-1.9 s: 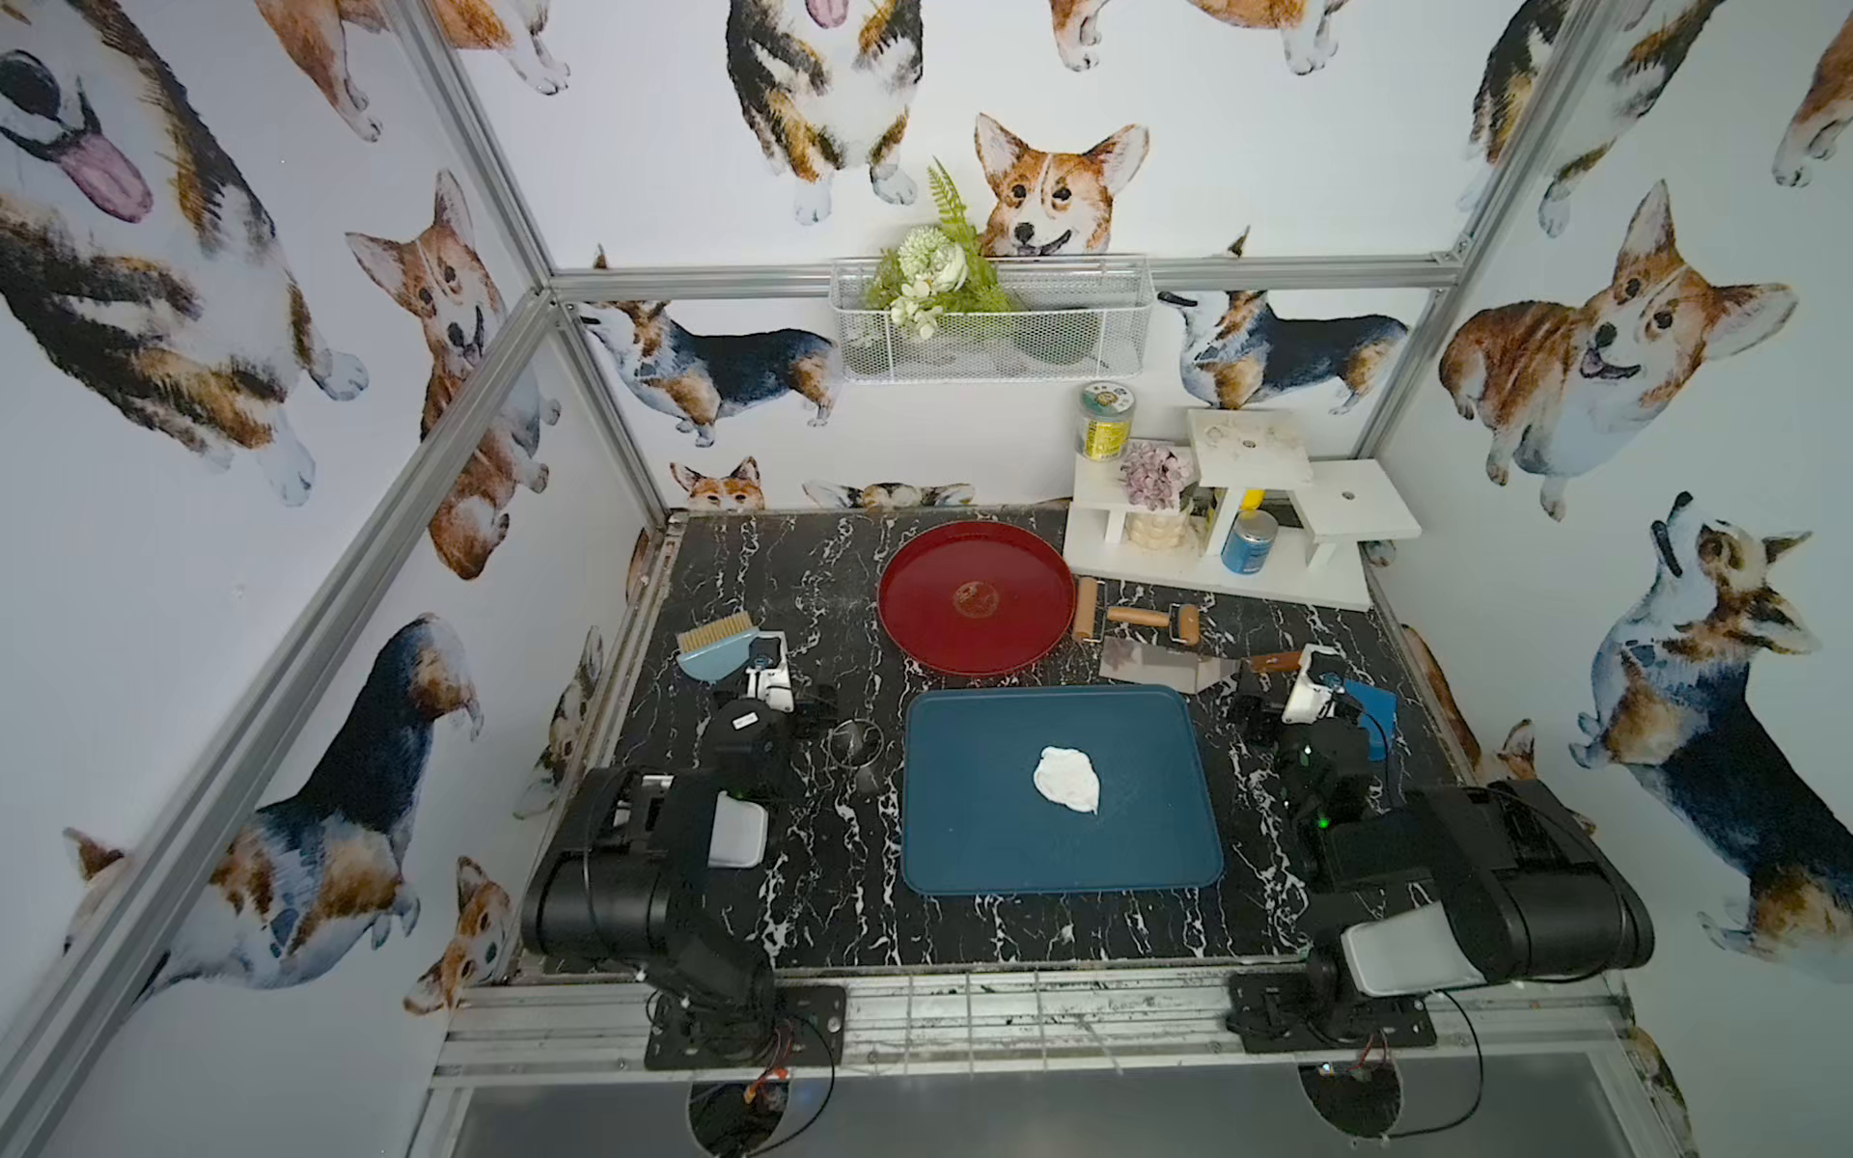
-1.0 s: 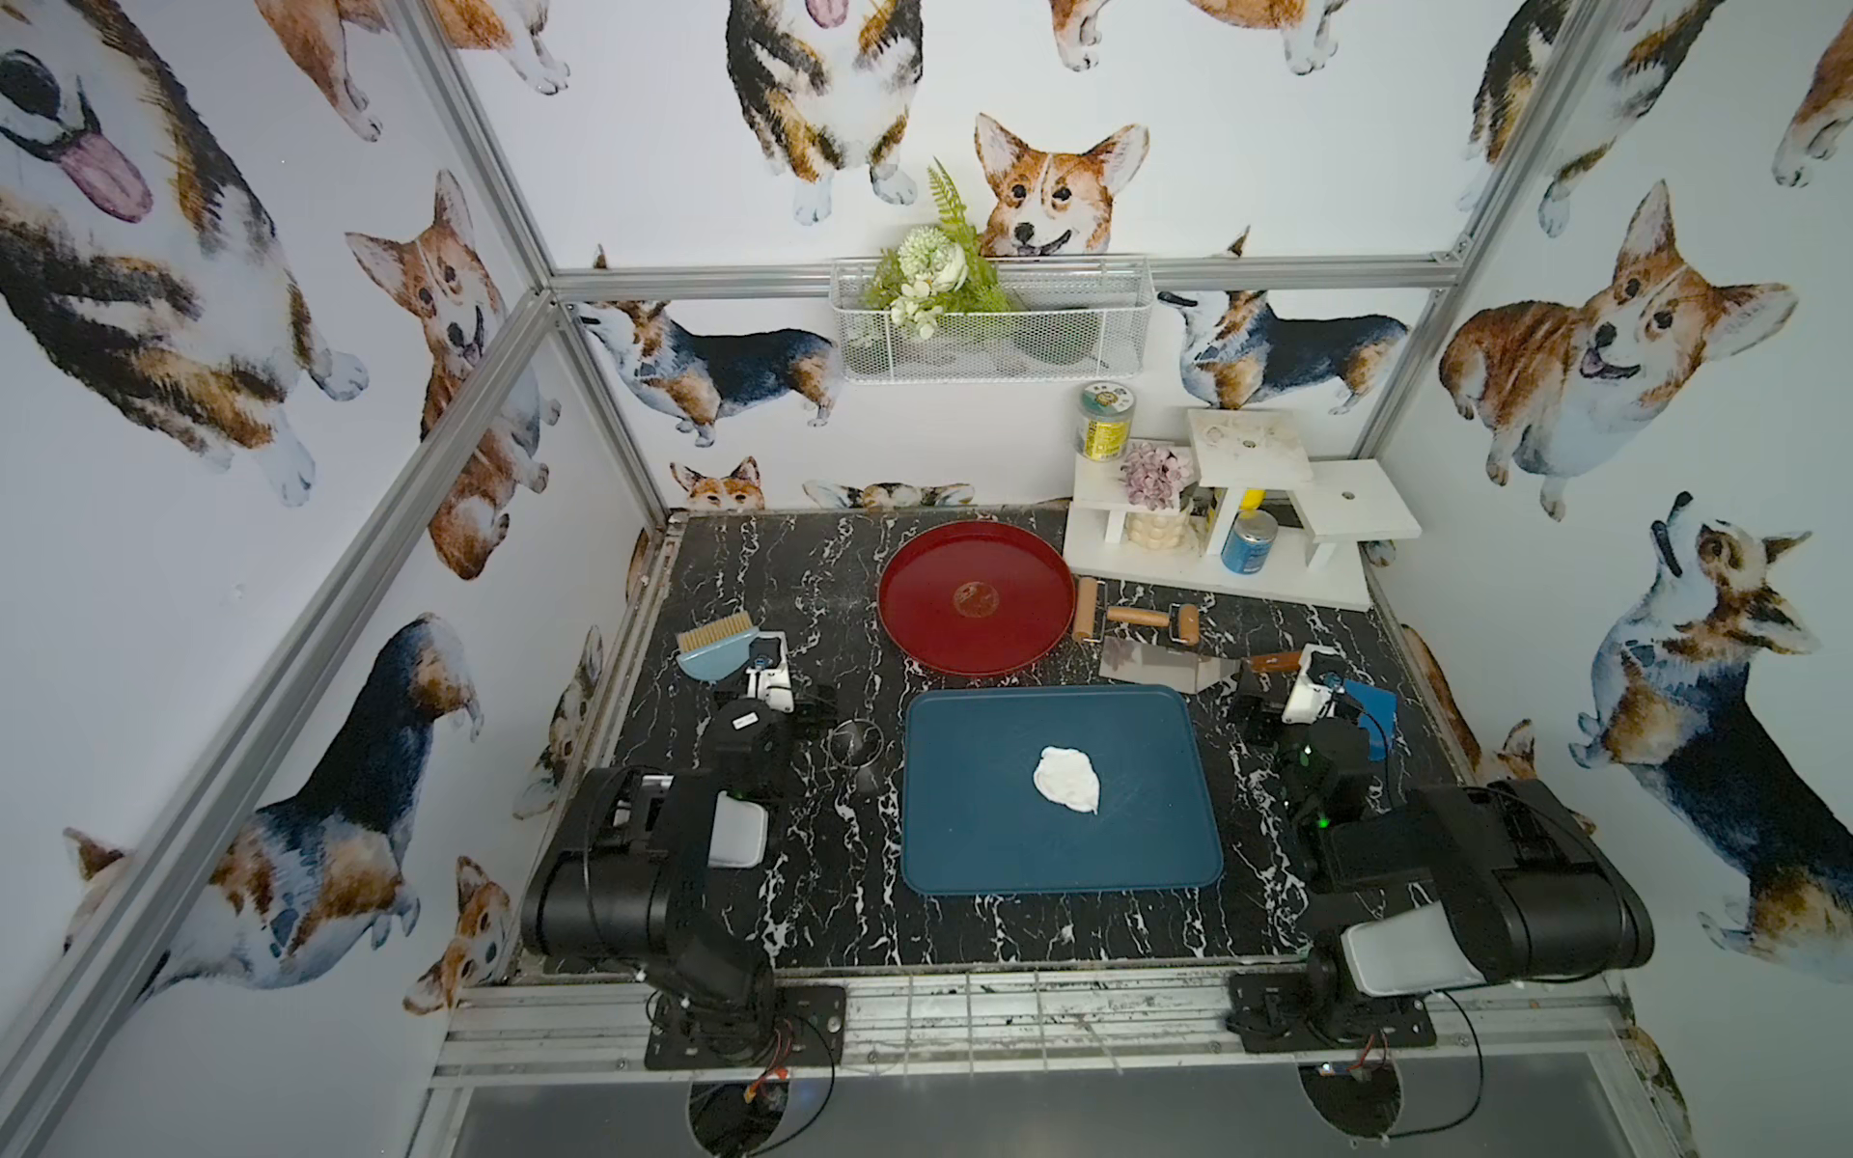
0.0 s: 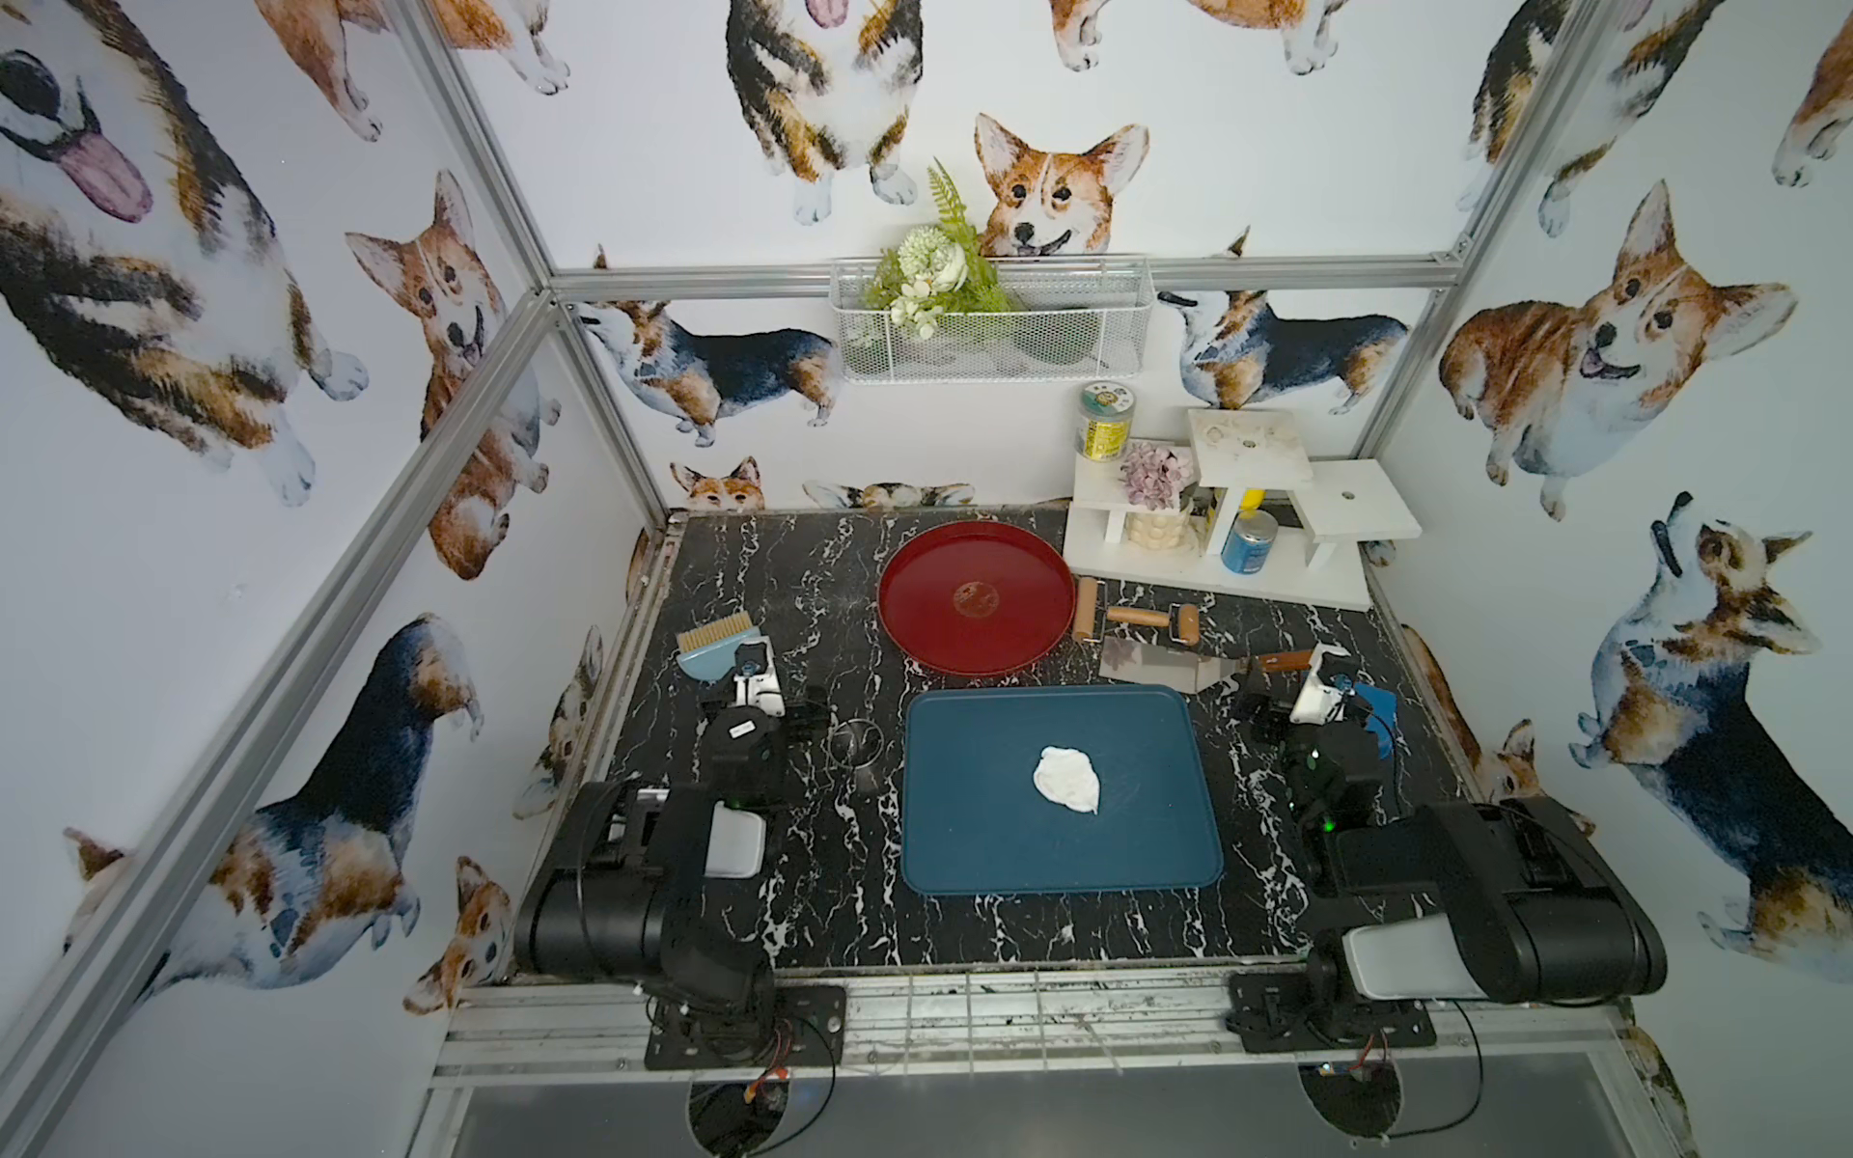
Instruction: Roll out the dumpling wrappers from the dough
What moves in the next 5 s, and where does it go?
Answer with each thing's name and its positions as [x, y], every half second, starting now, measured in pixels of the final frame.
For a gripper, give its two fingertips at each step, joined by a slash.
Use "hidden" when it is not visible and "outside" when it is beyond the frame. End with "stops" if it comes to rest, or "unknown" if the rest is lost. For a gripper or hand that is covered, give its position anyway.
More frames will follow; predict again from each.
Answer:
blue tray: [1060, 787] [1060, 787] [1060, 787] [1060, 787] [1060, 787] [1060, 787] [1060, 787] [1010, 794] [973, 799] stops
white dough: [1065, 779] [1065, 779] [1065, 779] [1065, 779] [1065, 779] [1065, 779] [1065, 779] [1019, 784] [984, 787] stops
left gripper: [776, 698]/[814, 698] [770, 670]/[804, 678] [783, 656]/[813, 673] [875, 696]/[896, 724] [936, 734]/[947, 764] [942, 746]/[946, 772] [918, 735]/[921, 754] [904, 726]/[912, 750] stops
right gripper: [1254, 709]/[1285, 695] [1213, 698]/[1228, 669] [1179, 697]/[1180, 658] [1170, 737]/[1175, 703] [1165, 761]/[1168, 736] [1162, 764]/[1164, 741] [1152, 762]/[1155, 739] [1113, 758]/[1116, 735] [1115, 703]/[1115, 677] [1159, 634]/[1156, 605] [1177, 626]/[1176, 603]

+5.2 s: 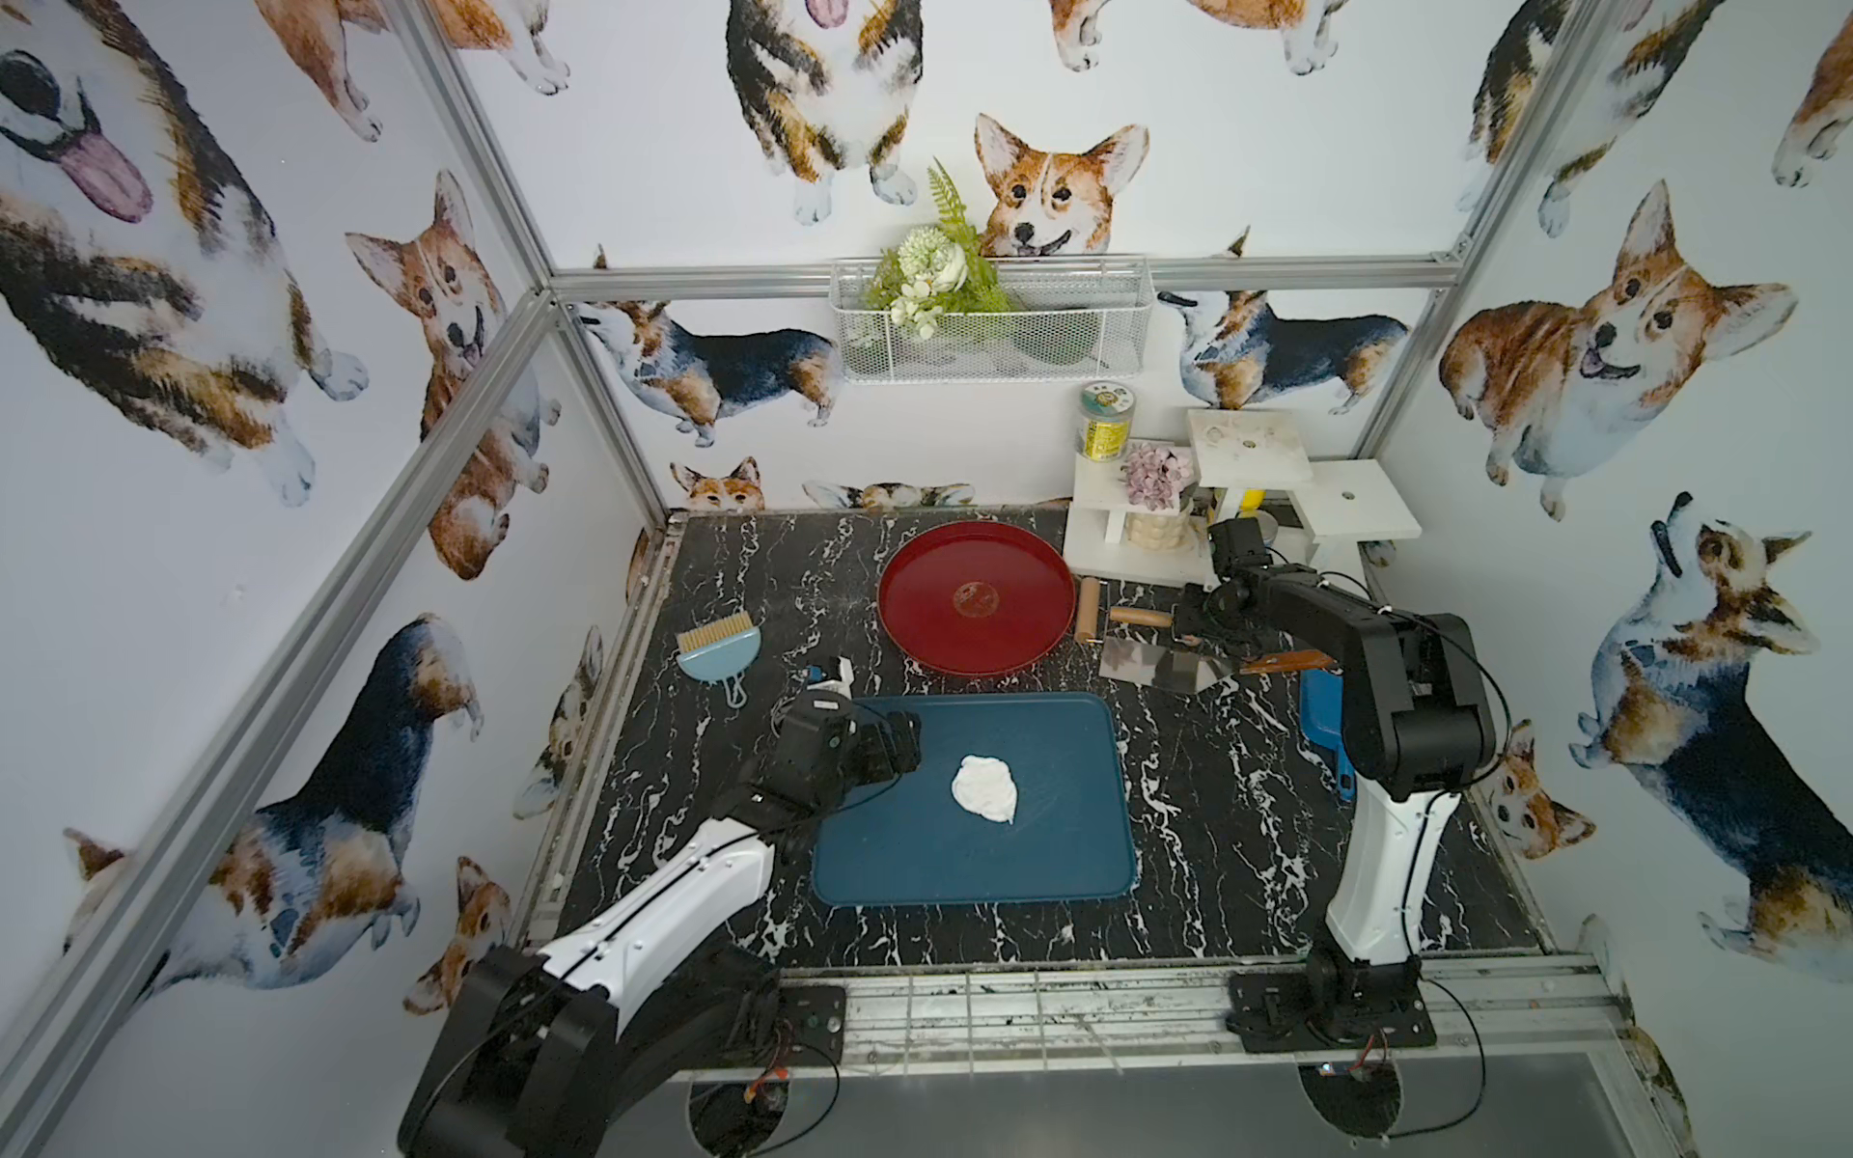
wooden dough roller: [1135, 617] [1141, 617] [1155, 602] [1119, 613] [1082, 623] [1061, 639] [1029, 691] [1035, 702] [1042, 712] stops
left gripper: [906, 721]/[918, 750] [909, 718]/[921, 747] [912, 712]/[921, 744] [941, 715]/[954, 735] [971, 717]/[986, 725] [1007, 718]/[1027, 724] [1026, 713]/[1059, 741] [1037, 699]/[1070, 722] stops
right gripper: [1181, 628]/[1181, 608] [1184, 628]/[1184, 611] [1196, 602]/[1193, 585] [1149, 615]/[1145, 597] [1102, 628]/[1097, 608] [1061, 653]/[1057, 638] [1049, 681]/[1043, 666] [1058, 687]/[1051, 670] [1062, 694]/[1053, 676] [1062, 687]/[1055, 670] [1071, 682]/[1063, 665]

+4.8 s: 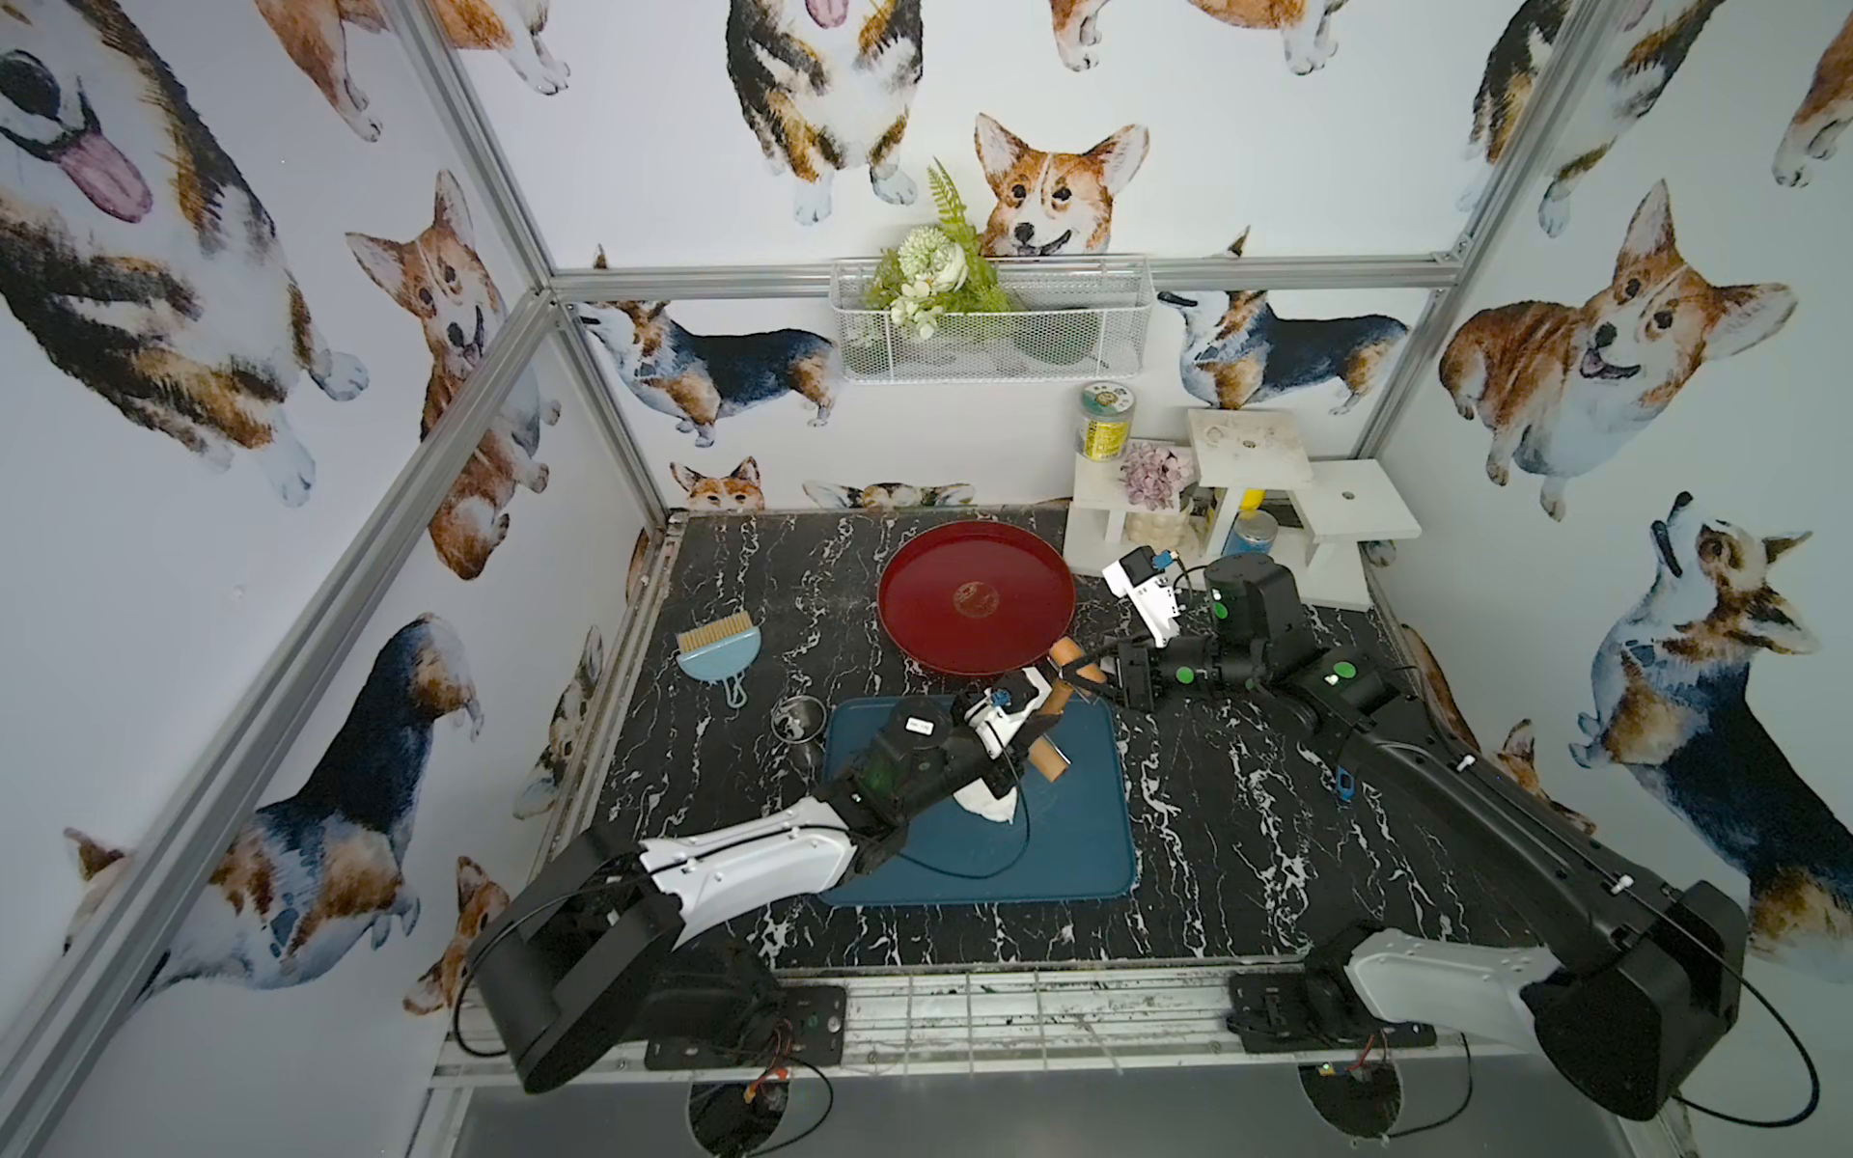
wooden dough roller: [1054, 706] [1051, 709] [1050, 715] [1049, 721] [1048, 725] [1056, 729] [1077, 724] [1043, 739] [1025, 756] stops
left gripper: [1037, 709]/[1057, 724] [1037, 712]/[1057, 727] [1037, 716]/[1057, 730] [1037, 719]/[1057, 734] [1037, 722]/[1057, 737] [1031, 724]/[1059, 745] [990, 718]/[1028, 738] [891, 739]/[918, 735] [876, 758]/[895, 772] [869, 770]/[881, 794] [870, 780]/[876, 805]
right gripper: [1071, 683]/[1063, 666] [1071, 680]/[1063, 663] [1069, 688]/[1060, 671] [1067, 696]/[1058, 679] [1065, 702]/[1057, 685] [1071, 712]/[1061, 694] [1097, 718]/[1089, 701] [1061, 735]/[1053, 717] [1045, 744]/[1036, 727] stops

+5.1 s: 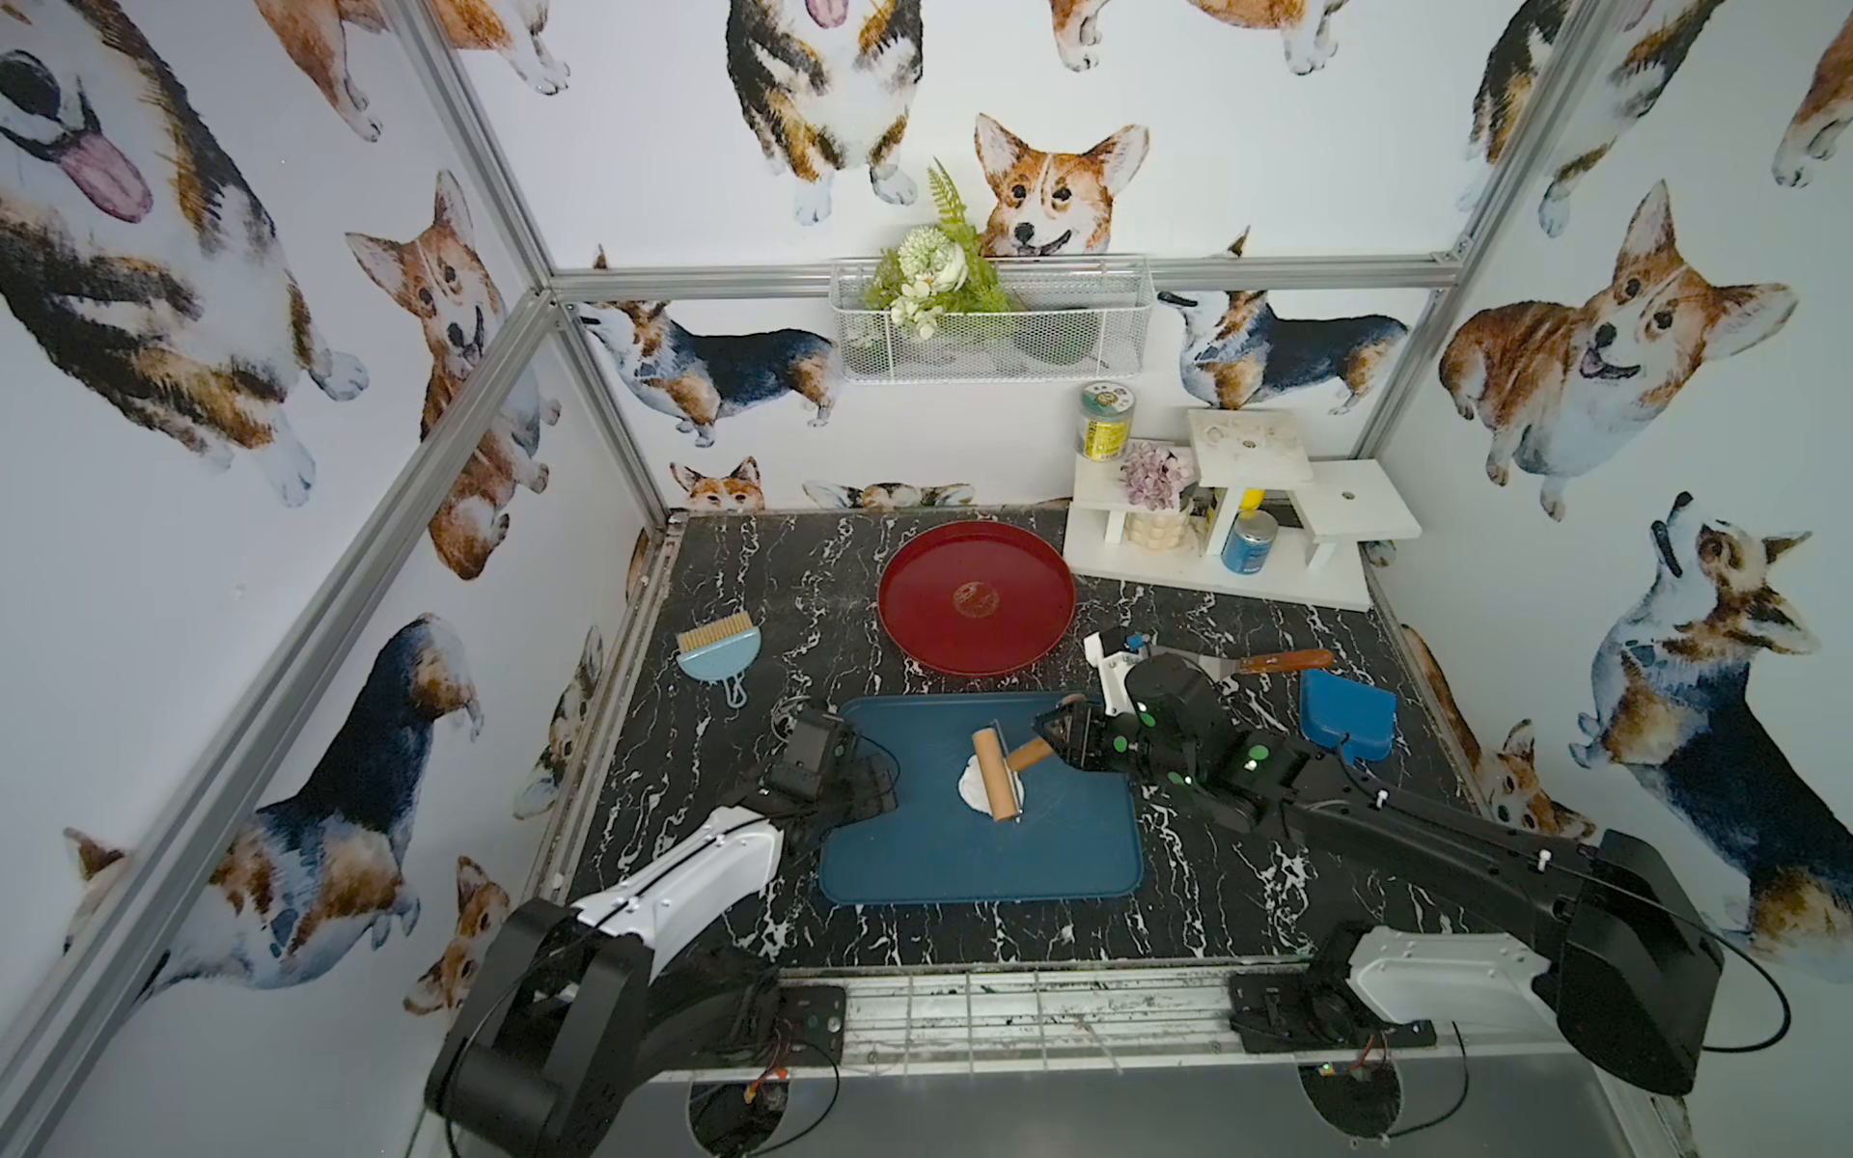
blue tray: [982, 799] [1037, 793] stops
white dough: [990, 787] [1042, 779] stops
wooden dough roller: [1028, 753] [1077, 753] [1080, 761] [1087, 757] [1084, 756] stops
left gripper: [871, 782]/[877, 805] [915, 782]/[921, 808] stops
right gripper: [1051, 744]/[1042, 727] [1097, 744]/[1089, 727] [1103, 747]/[1094, 730] [1113, 742]/[1104, 725] [1105, 743]/[1097, 726] stops

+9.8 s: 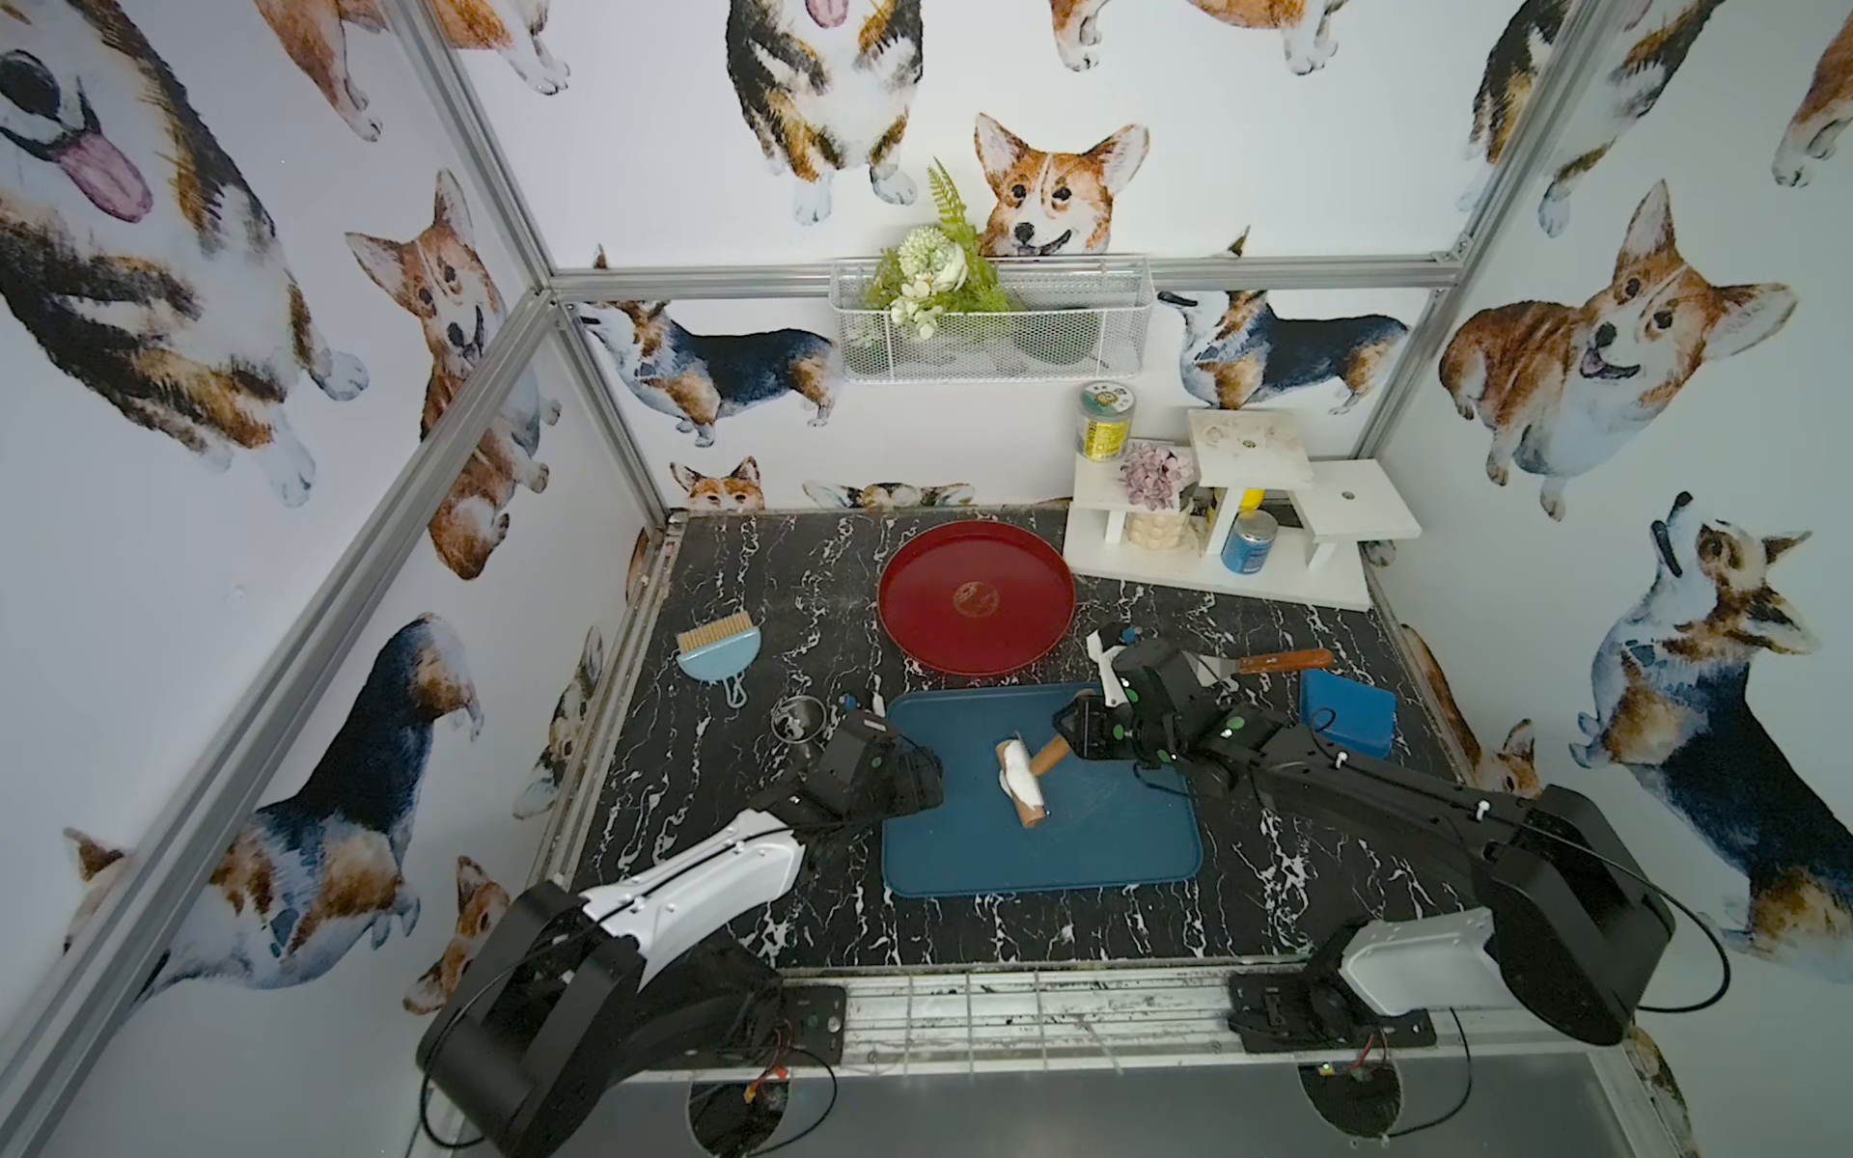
white dough: [1019, 776] [1028, 773] [1054, 764] stops
wooden dough roller: [1048, 756] [1060, 753] [1086, 747] stops
left gripper: [929, 767]/[935, 793] [929, 767]/[935, 793] [926, 761]/[932, 790] [882, 751]/[893, 779] [837, 741]/[854, 767] [865, 744]/[879, 773] [892, 748]/[903, 778] [909, 750]/[918, 782] stops
right gripper: [1071, 744]/[1063, 727] [1080, 741]/[1071, 724] [1109, 735]/[1100, 718] stops

